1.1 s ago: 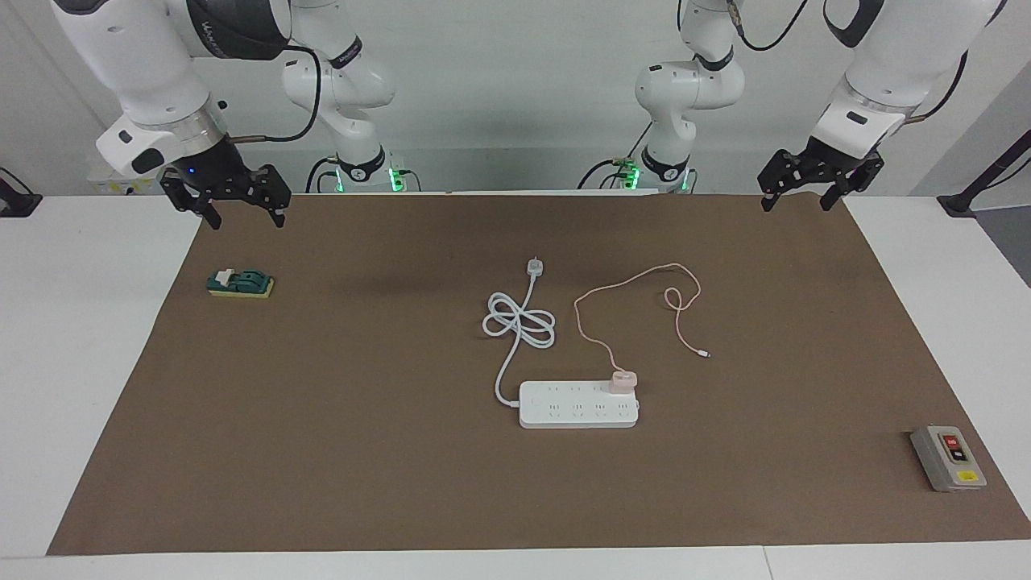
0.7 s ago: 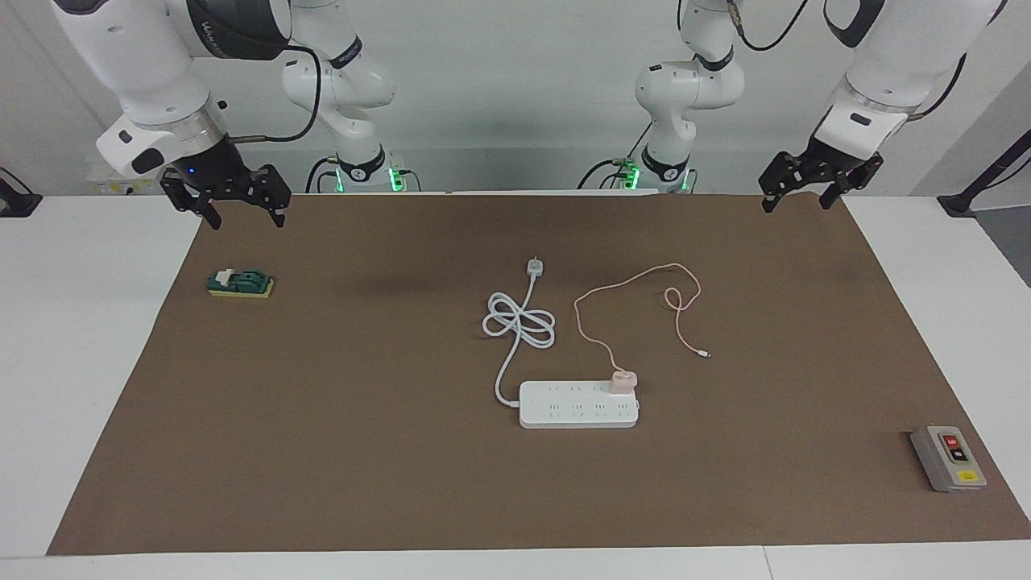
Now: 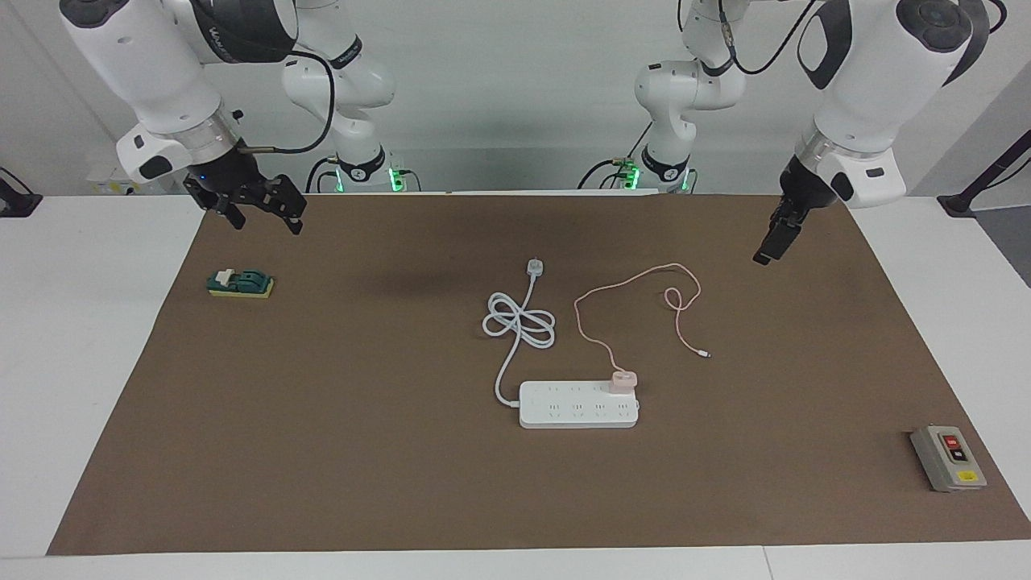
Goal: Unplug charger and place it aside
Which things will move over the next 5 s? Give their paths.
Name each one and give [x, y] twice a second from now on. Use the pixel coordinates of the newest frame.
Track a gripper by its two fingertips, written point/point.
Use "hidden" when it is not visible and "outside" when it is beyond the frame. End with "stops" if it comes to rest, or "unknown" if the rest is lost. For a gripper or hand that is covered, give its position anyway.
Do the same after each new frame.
robot's left gripper: [763, 264]/[775, 225] [724, 342]/[711, 296] [658, 387]/[647, 342] [639, 393]/[631, 349] [631, 403]/[625, 358] [629, 401]/[625, 374] [625, 393]/[623, 379] stops
robot's right gripper: [249, 227]/[300, 233] [352, 260]/[386, 282] [439, 286]/[454, 325] [507, 330]/[514, 375] [529, 369]/[534, 417] [546, 383]/[552, 430] [547, 385]/[555, 430] [547, 385]/[556, 430] [546, 380]/[556, 424] [554, 381]/[564, 425] [558, 384]/[566, 426]

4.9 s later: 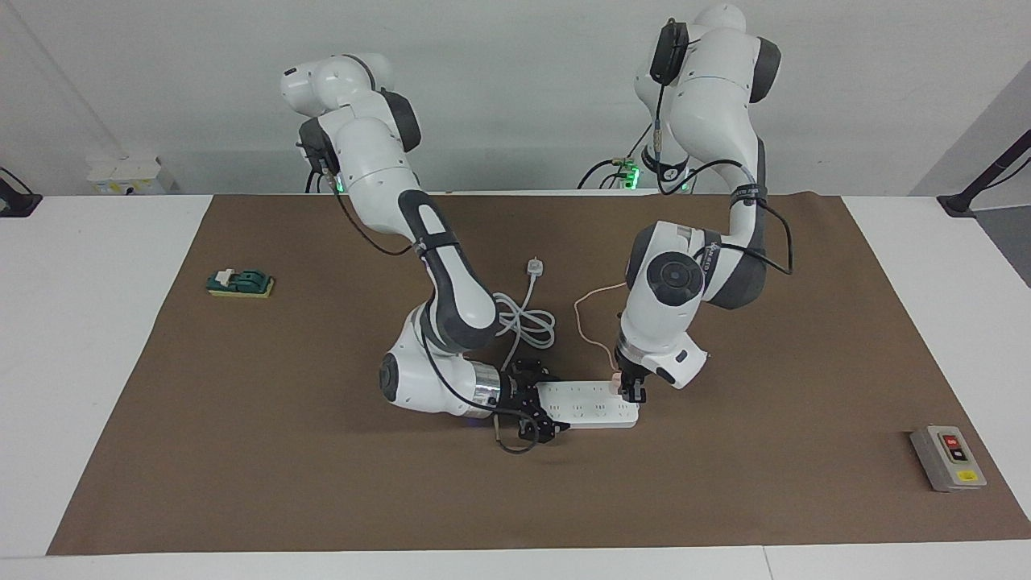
pink charger with cable: [623, 380] [623, 380] [631, 367] [671, 341] [700, 330] [726, 323] [750, 320] stops
robot's left gripper: [625, 393]/[623, 379] [626, 393]/[624, 379] [638, 375]/[637, 361] [661, 347]/[669, 335] [722, 312]/[736, 308] [750, 299]/[762, 300] [740, 310]/[762, 313] [755, 280]/[791, 285] [834, 211]/[877, 201] [840, 202]/[885, 190] [803, 210]/[853, 203]
robot's right gripper: [558, 384]/[566, 426] [558, 384]/[566, 426] [558, 385]/[566, 426] [558, 385]/[566, 426] [558, 384]/[567, 427] [543, 380]/[552, 425] [486, 362]/[496, 409] [408, 335]/[420, 380] [318, 301]/[351, 331] [228, 284]/[283, 290] [197, 239]/[262, 234]

